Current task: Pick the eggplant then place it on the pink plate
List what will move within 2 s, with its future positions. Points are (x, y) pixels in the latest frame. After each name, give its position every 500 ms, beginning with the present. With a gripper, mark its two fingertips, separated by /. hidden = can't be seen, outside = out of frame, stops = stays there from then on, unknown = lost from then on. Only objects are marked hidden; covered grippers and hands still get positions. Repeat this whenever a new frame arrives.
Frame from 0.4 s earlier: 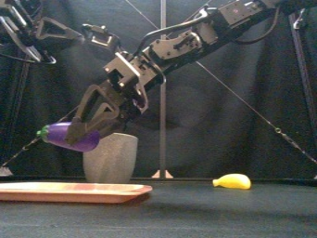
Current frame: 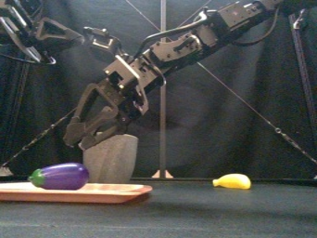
purple eggplant: (60, 176) (54, 176) (60, 176) (66, 177) (70, 177)
right gripper: (67, 145)/(81, 148) (131, 49)/(134, 68) (173, 38)/(171, 57) (216, 27)/(209, 47) (249, 19)/(238, 39)

